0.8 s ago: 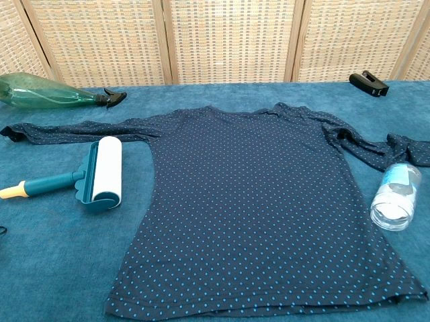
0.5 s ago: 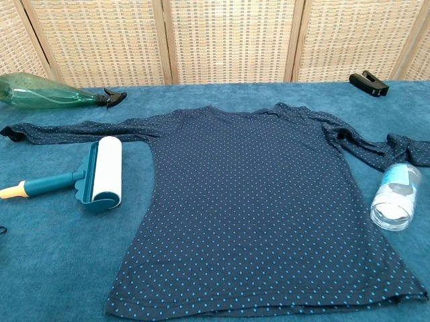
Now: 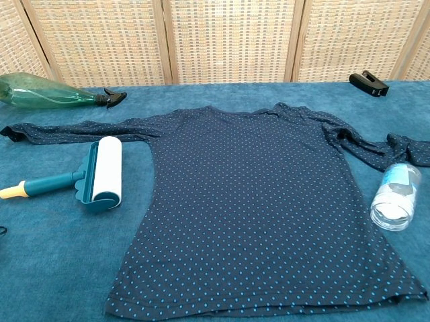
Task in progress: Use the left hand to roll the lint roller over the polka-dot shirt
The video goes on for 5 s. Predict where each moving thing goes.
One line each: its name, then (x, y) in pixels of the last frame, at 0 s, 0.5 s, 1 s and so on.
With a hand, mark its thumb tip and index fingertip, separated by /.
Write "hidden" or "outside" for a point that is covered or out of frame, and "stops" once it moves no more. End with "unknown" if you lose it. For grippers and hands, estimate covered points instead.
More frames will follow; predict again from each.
teal lint roller with white roll: (81, 178) (81, 178) (81, 178) (81, 178) (81, 178) (81, 178) (81, 176) (86, 153) (113, 142) (144, 144) (177, 155)
left five-fingered robot hand: outside outside outside outside (26, 176)/(33, 159) (38, 191)/(46, 172) (43, 194)/(47, 175) (47, 166)/(51, 148) (73, 150)/(79, 134) (106, 149)/(112, 134) (139, 160)/(144, 145)

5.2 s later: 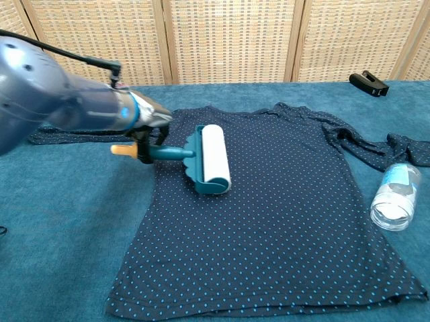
teal lint roller with white roll: (190, 157) (231, 163) (202, 158) (146, 152) (172, 156) (214, 159) (204, 160) (161, 157) (118, 154) (101, 165) (101, 165)
left five-fingered robot hand: (152, 162)/(157, 146) (190, 172)/(196, 156) (162, 163)/(168, 148) (110, 158)/(114, 142) (134, 164)/(139, 148) (175, 168)/(181, 152) (164, 169)/(169, 152) (121, 162)/(125, 147) (76, 156)/(81, 142) (69, 156)/(107, 103) outside

